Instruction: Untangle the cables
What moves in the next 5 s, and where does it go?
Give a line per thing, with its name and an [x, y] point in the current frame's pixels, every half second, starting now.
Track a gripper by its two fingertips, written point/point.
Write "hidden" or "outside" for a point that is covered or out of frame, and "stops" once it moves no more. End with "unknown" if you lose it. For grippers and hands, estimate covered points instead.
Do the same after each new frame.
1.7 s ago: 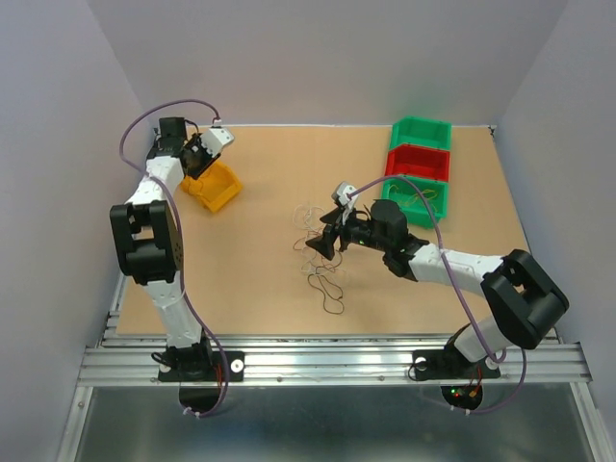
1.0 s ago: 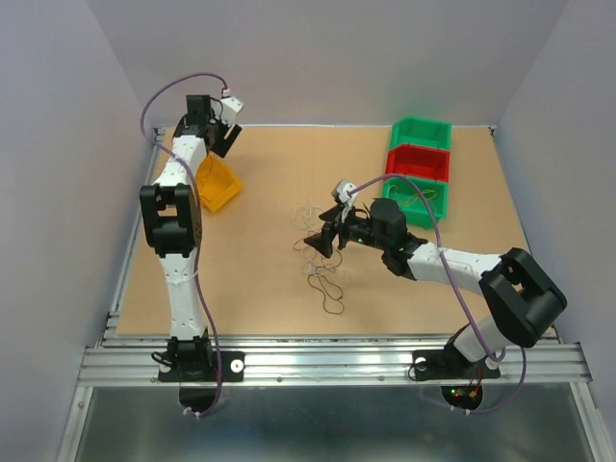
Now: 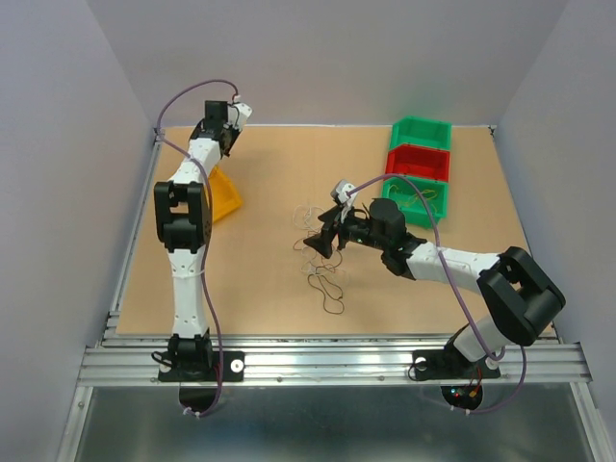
thin red cable: hidden hidden hidden [204, 178] [203, 162] [207, 182] [203, 192] stops
robot's left gripper: [221, 146]/[221, 146] [215, 122]/[215, 122] [205, 161]/[205, 161] [210, 138]/[210, 138] [207, 111]/[207, 111] [216, 158]/[216, 158] [211, 174]/[211, 174] [208, 191]/[208, 191] [205, 186]/[207, 189] [190, 167]/[210, 188] [184, 158]/[210, 178]
robot's right gripper: [302, 240]/[315, 219] [302, 241]/[315, 220] [302, 240]/[314, 218] [301, 240]/[314, 218] [301, 240]/[314, 219] [301, 240]/[314, 219] [299, 240]/[311, 219] [298, 241]/[310, 220] [298, 241]/[310, 220] [296, 222]/[313, 205] [312, 229]/[333, 216]

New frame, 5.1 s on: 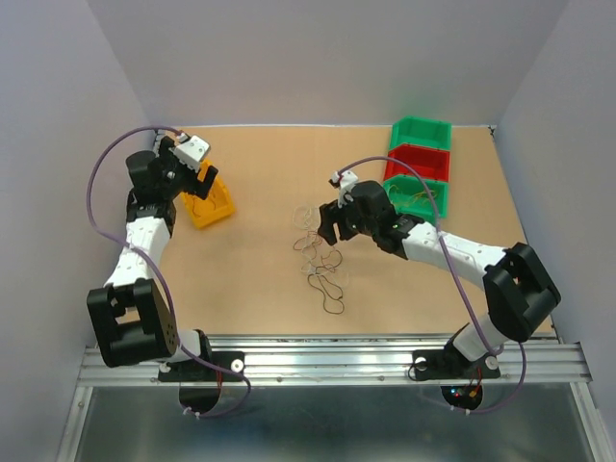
thin red cable: [317, 249] [317, 251] [317, 252] [317, 252] [316, 252] [314, 250] [314, 246] [313, 238] [313, 225] [315, 204] [316, 188]
thin white cable: [321, 268] [322, 269] [322, 269] [322, 269] [322, 269] [322, 269] [320, 267] [315, 259] [311, 248] [312, 236] [312, 211]
thin white cable: [308, 218] [308, 218] [308, 218] [308, 218] [308, 218] [308, 217] [309, 212] [311, 205] stops
robot's left gripper: [187, 154]/[215, 173] [258, 143]/[283, 164] [242, 163]/[271, 179] [228, 172]/[261, 187] [237, 178]/[268, 197] [237, 178]/[267, 197] [238, 178]/[268, 198] [241, 178]/[271, 198] [262, 183]/[287, 207] [277, 190]/[298, 215] [307, 214]/[322, 242]
robot's right gripper: [317, 232]/[334, 221] [315, 261]/[326, 252] [319, 250]/[319, 250] [313, 267]/[330, 252] [313, 265]/[322, 257] [311, 267]/[326, 254] [313, 256]/[318, 252] [310, 250]/[310, 250] [318, 227]/[318, 227] [321, 201]/[321, 201] [317, 176]/[317, 176]

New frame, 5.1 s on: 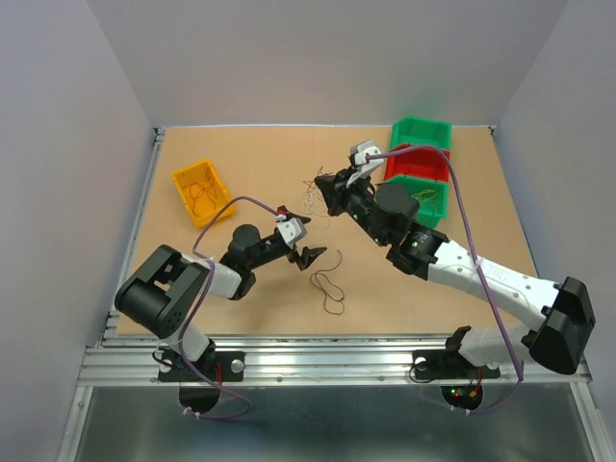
thin red cable: [317, 186] [331, 180] [341, 243] [328, 259] [328, 258] [326, 253] [309, 218] [295, 210] [293, 207] [296, 202] [291, 196]
thin white cable: [312, 206] [312, 202] [322, 213] [326, 227] [327, 235] [327, 234] [312, 200] [299, 186] [295, 182] [296, 176] [296, 170]
robot's left gripper: [311, 219]/[326, 245] [317, 221]/[317, 221] [315, 207]/[315, 207] [311, 214]/[311, 214] [298, 200]/[298, 200] [297, 199]/[297, 199] [272, 182]/[289, 205] [280, 187]/[295, 210] [271, 180]/[285, 199] [281, 187]/[291, 204] [292, 194]/[298, 206]
robot's right gripper: [316, 176]/[316, 176] [331, 170]/[331, 170] [338, 193]/[367, 186] [325, 211]/[350, 196] [318, 233]/[338, 212] [321, 230]/[321, 230] [312, 170]/[312, 170] [292, 172]/[292, 172] [292, 168]/[292, 168] [292, 159]/[292, 159] [291, 156]/[291, 156]

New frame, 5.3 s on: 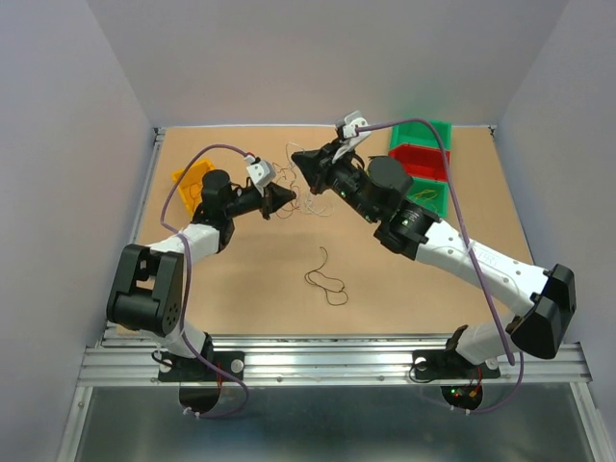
thin red cable: [287, 190] [284, 185] [276, 188] stops
thin white cable: [296, 168] [335, 121] [367, 99] [408, 93] [417, 114] [405, 140] [417, 140] [428, 138] hidden hidden hidden
robot's left gripper: [295, 194]/[295, 194] [288, 187]/[288, 187] stops
robot's right gripper: [293, 152]/[293, 152] [365, 86]/[365, 86] [394, 51]/[394, 51] [430, 42]/[430, 42] [438, 93]/[438, 93] [432, 125]/[432, 125] [457, 128]/[457, 128] [465, 122]/[465, 122] [429, 125]/[429, 125] [424, 137]/[427, 139] [411, 124]/[431, 137]

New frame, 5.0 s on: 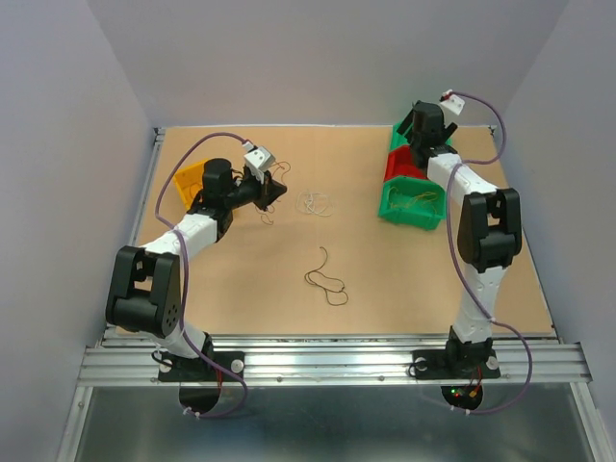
thin red cable: [274, 193] [274, 193] [273, 193] [272, 193] [272, 193] [271, 193] [272, 194] [272, 196] [274, 196] [270, 191] [214, 194]
thin white cable: [314, 203] [314, 203] [314, 203] [314, 203] hidden hidden [425, 140] stops
robot's left gripper: [286, 188]/[286, 188] [285, 188]/[285, 188] [284, 188]/[284, 188] [284, 188]/[284, 188] [284, 188]/[284, 188] [283, 187]/[283, 187] [284, 189]/[284, 189] [284, 192]/[284, 192] [286, 191]/[286, 191] [279, 184]/[279, 184] [218, 166]/[218, 166]
robot's right gripper: [411, 124]/[431, 137] [369, 155]/[396, 158] [307, 207]/[328, 194] [300, 219]/[321, 204] [310, 203]/[310, 203] [370, 135]/[370, 135] [421, 118]/[421, 118] [411, 127]/[420, 134] [418, 121]/[438, 132] [348, 172]/[369, 168] [348, 181]/[368, 177]

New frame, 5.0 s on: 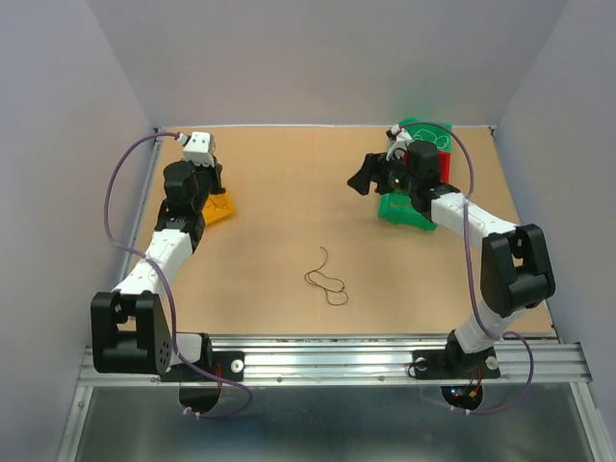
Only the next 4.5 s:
robot's left gripper: [220, 166]/[220, 166] [199, 166]/[199, 166] [197, 175]/[197, 175] [195, 181]/[209, 178] [179, 167]/[208, 162] [184, 162]/[209, 157] [190, 161]/[196, 160] [194, 169]/[194, 169] [194, 176]/[205, 177] [182, 169]/[207, 171]
robot's right gripper: [348, 181]/[368, 177] [347, 181]/[368, 176] [348, 180]/[368, 176] [348, 180]/[368, 176] [348, 180]/[368, 176] [348, 180]/[368, 176] [348, 180]/[368, 176] [348, 180]/[368, 176] [338, 197]/[360, 192] [314, 252]/[338, 236]

